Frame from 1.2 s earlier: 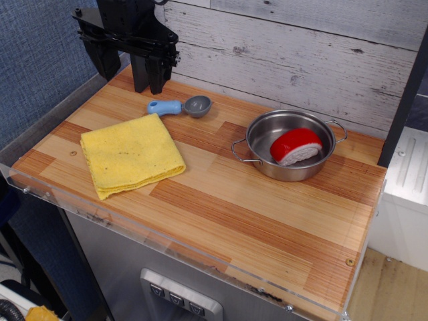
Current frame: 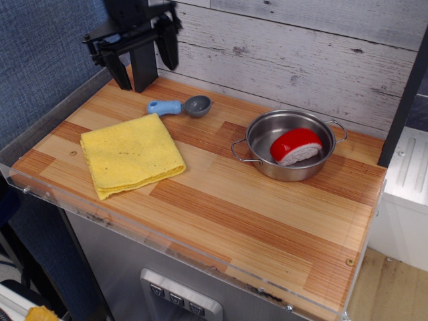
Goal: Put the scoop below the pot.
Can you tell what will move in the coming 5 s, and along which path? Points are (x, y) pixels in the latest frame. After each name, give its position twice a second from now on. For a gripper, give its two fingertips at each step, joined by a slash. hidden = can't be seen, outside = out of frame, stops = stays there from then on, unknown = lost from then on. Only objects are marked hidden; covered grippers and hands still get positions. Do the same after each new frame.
gray scoop with blue handle: (181, 107) (181, 107) (181, 107) (181, 107) (181, 107) (181, 107) (181, 106) (172, 88) (162, 70) (185, 96) (227, 152)
black robot gripper: (127, 89)/(173, 69) (138, 95)/(174, 73) (149, 102)/(176, 77) (155, 109)/(178, 83) (158, 116)/(180, 92) (162, 124)/(181, 102) (167, 116)/(177, 103) (157, 98)/(170, 85) (145, 81)/(164, 69) (167, 103)/(193, 93) (210, 152)/(241, 145)

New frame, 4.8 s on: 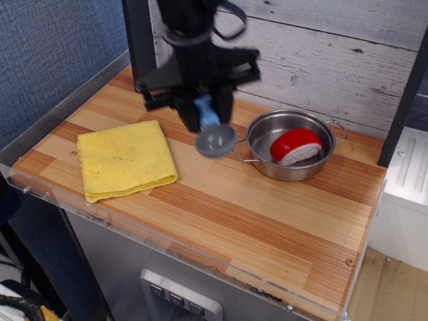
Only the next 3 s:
gray scoop with blue handle: (212, 128) (250, 187) (272, 231) (285, 224) (291, 222) stops
black robot gripper: (193, 131)/(225, 122) (234, 183)/(265, 181) (257, 227)/(288, 228) (273, 220)/(301, 223) (266, 218)/(309, 221) (244, 205)/(301, 207) (232, 176)/(292, 176)

